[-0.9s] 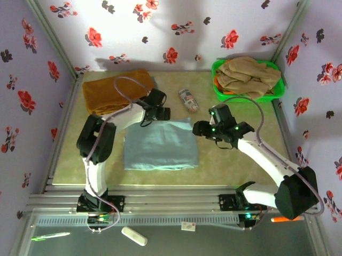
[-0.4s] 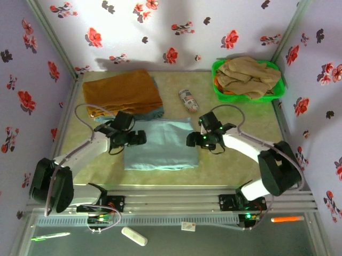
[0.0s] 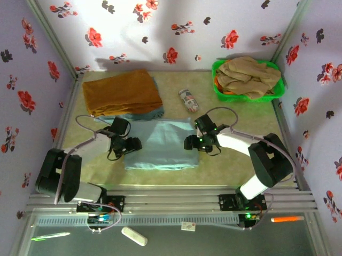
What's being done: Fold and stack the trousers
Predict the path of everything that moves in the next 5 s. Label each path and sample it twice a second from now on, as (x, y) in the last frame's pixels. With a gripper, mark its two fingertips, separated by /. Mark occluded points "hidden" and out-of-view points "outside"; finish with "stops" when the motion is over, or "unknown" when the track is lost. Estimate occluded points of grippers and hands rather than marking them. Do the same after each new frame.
light blue folded trousers: (161, 145) (162, 143) (161, 139) (146, 116) (127, 92) (122, 90) (122, 92) (121, 92) (120, 92) (107, 88) (97, 85)
brown folded trousers: (122, 93) (122, 93) (122, 93) (122, 93) (122, 93) (122, 93) (122, 93) (122, 93) (122, 93) (111, 89) (102, 86)
folded blue jeans: (127, 100) (127, 100) (127, 100) (127, 100) (127, 100) (127, 100) (127, 100) (127, 100) (126, 99) (114, 95) (104, 93)
robot's left gripper: (126, 152)/(139, 148) (134, 148)/(137, 147) (132, 146)/(135, 145) (116, 118)/(119, 117) (94, 100)/(96, 99) (93, 97)/(95, 96) (80, 110)/(93, 97) (99, 106)/(100, 105) (154, 119)/(156, 119) (145, 114)/(146, 114) (124, 111)/(124, 111)
robot's right gripper: (187, 147)/(199, 149) (189, 147)/(199, 148) (192, 142)/(193, 142) (183, 112)/(183, 112) (155, 85)/(155, 85) (151, 87)/(151, 87) (159, 81)/(167, 83) (166, 86)/(174, 89) (194, 100)/(205, 106) (201, 107)/(212, 114) (202, 108)/(214, 114)

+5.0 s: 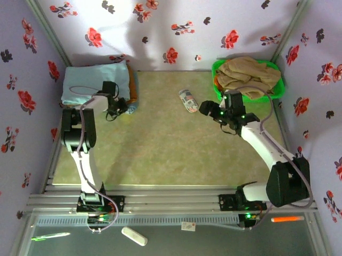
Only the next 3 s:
robot's left gripper: (124, 111)/(124, 111) (118, 115)/(125, 111) (103, 123)/(123, 119) (97, 129)/(118, 128) (88, 126)/(107, 122) (88, 119)/(107, 115) (89, 119)/(107, 116)
robot's right gripper: (202, 108)/(214, 114) (211, 109)/(223, 116) (226, 111)/(246, 117) (228, 123)/(249, 123) (231, 125)/(250, 127) (236, 113)/(254, 118) (234, 116)/(252, 120)

